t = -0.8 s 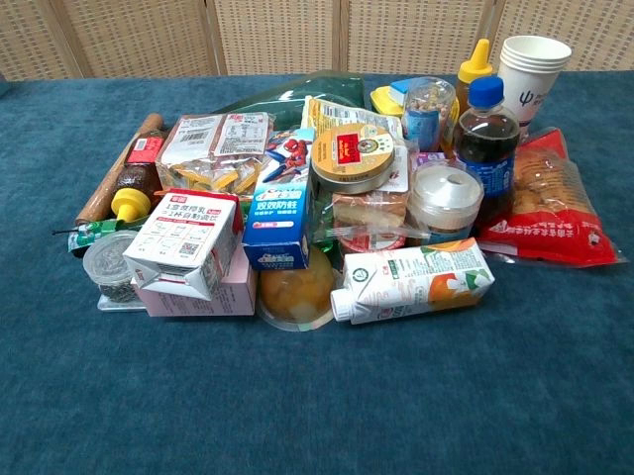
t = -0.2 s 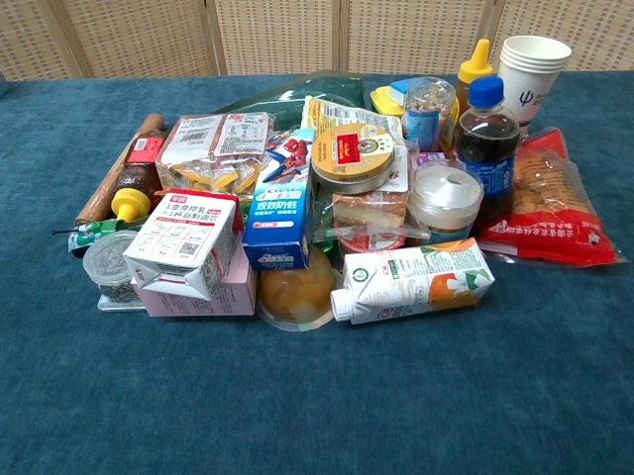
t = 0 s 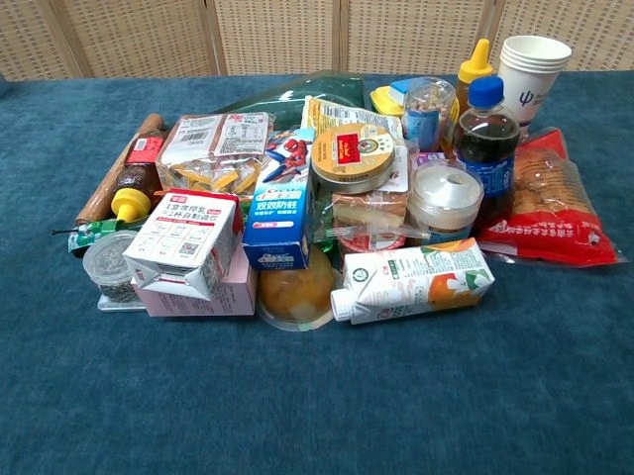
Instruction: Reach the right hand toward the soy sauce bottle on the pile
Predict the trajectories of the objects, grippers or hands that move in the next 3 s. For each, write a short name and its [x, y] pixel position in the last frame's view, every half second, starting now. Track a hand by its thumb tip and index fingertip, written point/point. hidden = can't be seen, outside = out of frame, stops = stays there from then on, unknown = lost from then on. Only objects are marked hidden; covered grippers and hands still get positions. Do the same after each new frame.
dark cola bottle with blue cap: [485, 157] [485, 157] [485, 157] [485, 157] [488, 160] [519, 140] [560, 104]
right robot hand: outside outside [579, 165]/[545, 83] [538, 177]/[504, 96] [512, 176]/[486, 103] [526, 147]/[514, 91] [566, 112]/[561, 62]

